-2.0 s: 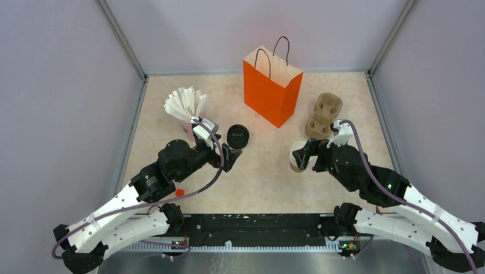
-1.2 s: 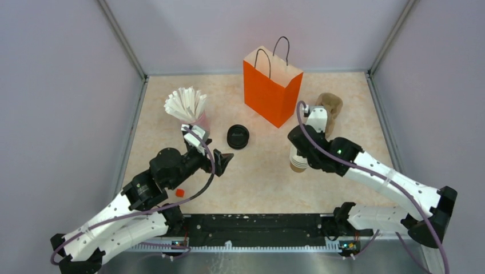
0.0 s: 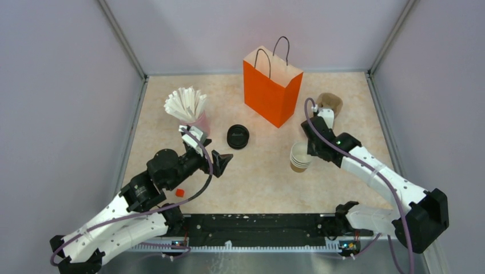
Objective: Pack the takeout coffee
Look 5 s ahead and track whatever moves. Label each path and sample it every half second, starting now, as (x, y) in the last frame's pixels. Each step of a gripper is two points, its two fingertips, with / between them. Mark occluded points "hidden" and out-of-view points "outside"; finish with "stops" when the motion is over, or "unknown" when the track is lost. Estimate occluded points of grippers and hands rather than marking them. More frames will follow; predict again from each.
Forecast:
brown paper cup: (300, 155) (300, 151) (300, 150) (300, 150) (300, 150) (302, 149) (304, 148) (312, 142) (316, 140) (283, 146) (263, 177)
stack of paper cups: (300, 158) (300, 155) (299, 154) (299, 154) (299, 154) (302, 153) (306, 153) (311, 153) (314, 154) stops
robot's left gripper: (213, 140)/(232, 154) (213, 140)/(232, 154) (213, 141)/(233, 154) (214, 141)/(233, 154) (214, 141)/(233, 154) (214, 141)/(233, 154) (216, 142)/(235, 155) (216, 142)/(235, 156) (211, 140)/(231, 152) (200, 136)/(223, 144) (197, 139)/(221, 145)
robot's right gripper: (313, 147)/(318, 147) (314, 147)/(316, 147) (314, 146)/(315, 146) (314, 146)/(316, 146) (314, 145)/(317, 145) (314, 146)/(315, 146) (317, 144)/(317, 144) (327, 140)/(328, 140) (334, 137)/(335, 137) (293, 143)/(294, 143) (273, 169)/(273, 169)

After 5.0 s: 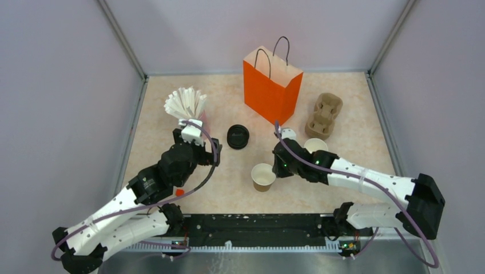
black cup lid: (238, 135) (238, 135) (238, 135) (238, 135) (238, 135) (243, 132) (246, 130) stops
stack of black lids: (238, 137) (238, 137) (238, 137) (238, 137) (238, 137) (243, 134) (246, 132) stops
robot's left gripper: (197, 139)/(220, 145) (210, 140)/(232, 149) (229, 127)/(243, 135) (226, 124)/(234, 129) (229, 125)/(235, 129) (236, 125)/(236, 125) (238, 123)/(239, 124) stops
robot's right gripper: (274, 169)/(274, 169) (272, 166)/(276, 165) (287, 156)/(291, 155) (295, 157)/(299, 156) (295, 157)/(299, 156) (295, 159)/(298, 158) (295, 159)/(298, 158) stops

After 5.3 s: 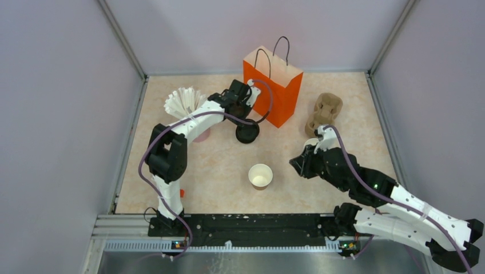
black cup lid: (248, 129) (255, 122) (251, 126) (248, 129) (249, 129) (249, 129) (249, 129) (249, 129) (249, 129) (250, 126) (252, 125)
robot's left gripper: (241, 122)/(241, 122) (247, 113)/(247, 113) (239, 119)/(239, 119) (240, 123)/(240, 123) (241, 120)/(243, 121) (241, 118)/(244, 120) (243, 119)/(244, 120) (242, 119)/(244, 121) (243, 121)/(243, 121) (243, 117)/(243, 117) (243, 117)/(243, 117)
robot's right gripper: (290, 160)/(294, 159) (273, 164)/(288, 152) (275, 159)/(289, 148) (279, 160)/(292, 151) (280, 162)/(293, 153) (281, 162)/(294, 154) (281, 162)/(295, 154) (281, 162)/(294, 154) (281, 162)/(295, 154) (280, 160)/(298, 153) (270, 156)/(288, 139)

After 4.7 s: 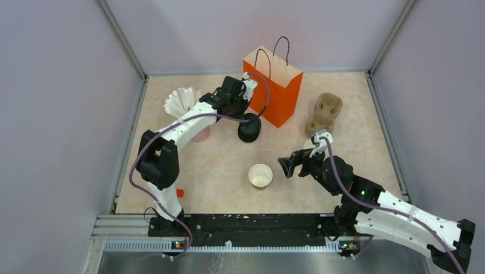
black cup lid: (250, 125) (252, 125) (254, 130) (255, 138) (256, 144) (257, 148) (261, 157) (266, 170) (262, 172) (260, 170) (258, 171)
robot's left gripper: (242, 116)/(242, 116) (244, 115)/(244, 115) (244, 121)/(244, 121) (246, 129)/(246, 129) (247, 137)/(247, 137) (246, 135)/(248, 136) (234, 114)/(248, 125) (234, 136)/(244, 150) (235, 154)/(246, 163) (237, 158)/(247, 165) (240, 160)/(249, 166)
robot's right gripper: (279, 158)/(299, 151) (266, 158)/(279, 134) (267, 154)/(271, 138) (263, 159)/(262, 143) (258, 153)/(256, 142) (255, 155)/(255, 154) (260, 162)/(261, 160) (266, 170)/(267, 169) (263, 171)/(264, 170) (261, 166)/(262, 166) (257, 168)/(257, 168)

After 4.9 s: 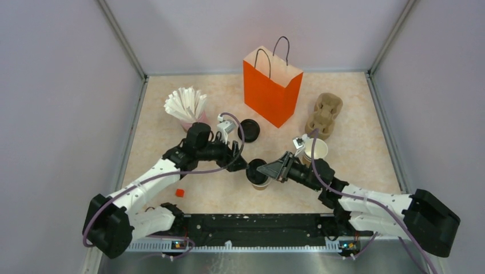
robot's left gripper: (240, 160)/(249, 166) (241, 164)/(249, 169) (242, 164)/(251, 170) (242, 163)/(251, 169) (243, 166)/(251, 170) (245, 167)/(252, 171) stops
robot's right gripper: (258, 167)/(258, 167) (259, 166)/(260, 167) (259, 168)/(260, 168) (257, 169)/(258, 170) (259, 167)/(260, 168) (263, 167)/(264, 167) (267, 167)/(269, 168) (267, 164)/(271, 164) (265, 162)/(276, 162) (264, 166)/(276, 163) (262, 168)/(272, 165)

